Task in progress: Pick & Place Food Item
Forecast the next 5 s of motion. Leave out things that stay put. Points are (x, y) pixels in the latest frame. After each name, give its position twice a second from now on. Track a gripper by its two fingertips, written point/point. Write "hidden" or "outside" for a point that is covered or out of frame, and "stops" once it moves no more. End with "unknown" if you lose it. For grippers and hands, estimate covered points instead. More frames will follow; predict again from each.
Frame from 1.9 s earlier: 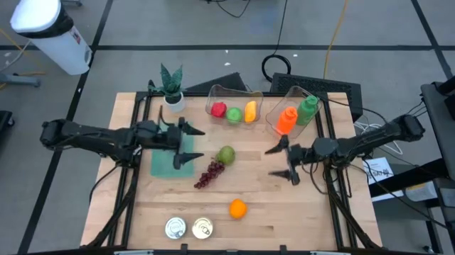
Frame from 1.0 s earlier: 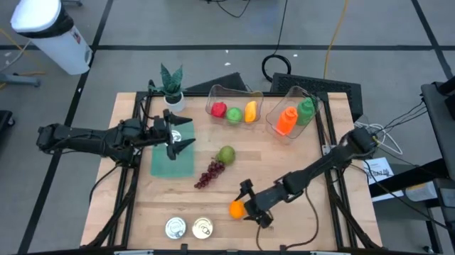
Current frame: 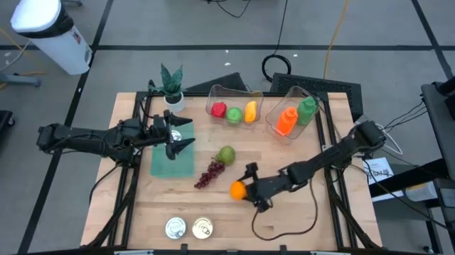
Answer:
orange: (238, 191) (248, 157) (248, 147) (248, 147) (248, 148) (248, 149) (245, 148) (239, 147) (229, 147) (228, 154) (235, 164)
robot's left gripper: (192, 119)/(195, 138) (201, 122)/(204, 137) (219, 131)/(223, 141) (242, 139)/(245, 152) (247, 142)/(250, 156) (248, 145)/(250, 155) (247, 139)/(248, 150) (238, 139)/(239, 154) (228, 140)/(231, 155) (228, 148)/(230, 162) (236, 155)/(236, 172)
robot's right gripper: (241, 198)/(237, 182) (248, 163)/(252, 147) (247, 154)/(252, 139) (247, 155)/(252, 140) (247, 156)/(252, 141) (247, 156)/(252, 141) (251, 153)/(258, 138) (265, 160)/(269, 142) (277, 149)/(280, 135) (284, 167)/(279, 153) (281, 159)/(278, 147)

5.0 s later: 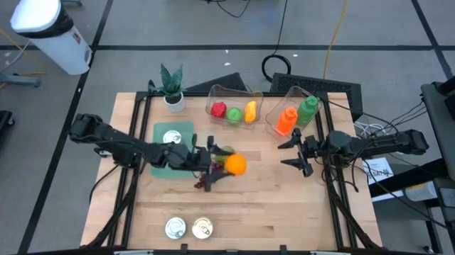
orange: (235, 164) (200, 208) (234, 157) (226, 102) (224, 96) (233, 102) stops
robot's left gripper: (236, 155)/(236, 172) (208, 199)/(190, 213) (234, 149)/(234, 167) (220, 94)/(229, 101) (219, 94)/(230, 98) (218, 94)/(231, 100) (225, 97)/(234, 106) (216, 122)/(218, 138) (192, 131)/(193, 149) (189, 134)/(188, 150) (191, 144)/(186, 157)
robot's right gripper: (281, 159)/(278, 147) (281, 159)/(277, 147) (281, 159)/(277, 147) (280, 159)/(277, 147) (279, 157)/(277, 145) (279, 157)/(277, 145) (279, 157)/(277, 145) (279, 157)/(277, 145) (279, 157)/(277, 144) (276, 158)/(273, 146) (269, 161)/(266, 149)

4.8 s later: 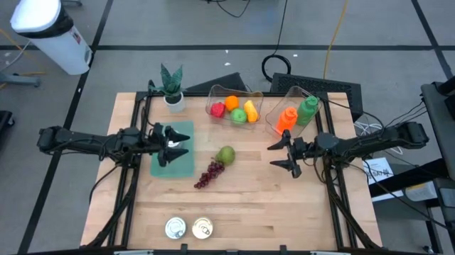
green pear: (225, 155) (225, 155) (225, 155) (224, 154) (217, 147) (205, 141) (205, 138) (205, 142) stops
robot's left gripper: (190, 137)/(188, 150) (190, 150)/(186, 163) (190, 148)/(187, 161) (190, 149)/(187, 162) (190, 149)/(187, 162) (192, 145)/(192, 158) (201, 141)/(210, 152) (204, 133)/(215, 143) (199, 132)/(210, 141) (196, 138)/(207, 148) (197, 140)/(208, 150)
robot's right gripper: (269, 161)/(267, 148) (261, 157)/(261, 145) (238, 167)/(238, 155) (227, 166)/(228, 149) (224, 156)/(227, 139) (223, 157)/(225, 138) (234, 146)/(238, 127) (237, 146)/(242, 127) stops

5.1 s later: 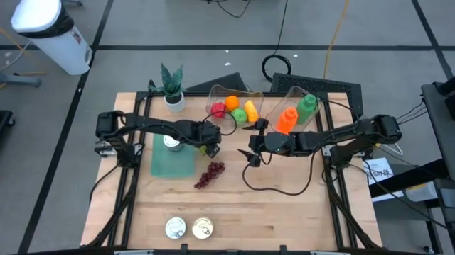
green pear: (205, 144) (206, 142) (209, 136) (218, 125) (232, 109) (242, 101) (247, 102) (249, 106) stops
robot's left gripper: (197, 141)/(207, 150) (202, 139)/(211, 148) (207, 130)/(216, 140) (217, 122)/(225, 132) (229, 99)/(237, 108) (237, 94)/(245, 101) (245, 95)/(254, 102) (244, 95)/(255, 104) (231, 113)/(236, 128) (203, 161)/(207, 175) (204, 165)/(210, 179)
robot's right gripper: (238, 148)/(242, 129) (238, 148)/(243, 129) (242, 148)/(246, 128) (255, 148)/(260, 128) (263, 155)/(266, 134) stops

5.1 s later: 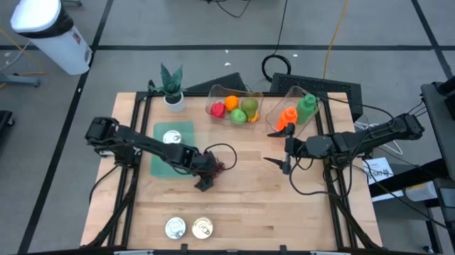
bunch of purple grapes: (211, 174) (211, 173) (211, 170) (214, 170) (223, 162) (223, 124) (222, 102) (222, 101) (224, 107) (224, 107) (227, 110)
silver-topped can: (173, 140) (173, 138) (188, 137) stops
robot's left gripper: (206, 167)/(212, 180) (207, 165)/(212, 179) (208, 169)/(211, 176) (214, 173)/(215, 175) (226, 172)/(226, 173) (230, 133)/(231, 134) (230, 104)/(230, 104) (232, 101)/(233, 101) (233, 107)/(234, 108) (232, 105)/(236, 108) (227, 97)/(236, 105)

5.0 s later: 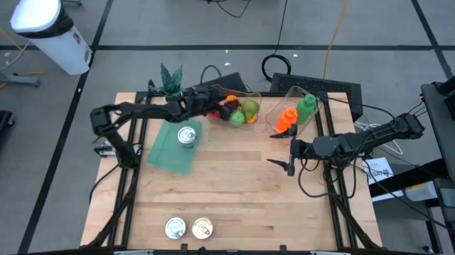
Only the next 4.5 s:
robot's left gripper: (227, 97)/(236, 105) (192, 127)/(197, 140) (171, 150)/(179, 161) (183, 166)/(190, 177) (199, 167)/(200, 181) (202, 166)/(196, 180) (196, 197)/(198, 210) (162, 213)/(172, 224) (166, 219)/(176, 231) (168, 217)/(171, 220)
robot's right gripper: (267, 158)/(269, 137) (267, 158)/(269, 137) (267, 158)/(269, 137) (267, 158)/(269, 137) (267, 160)/(269, 139) (268, 167)/(266, 146) stops

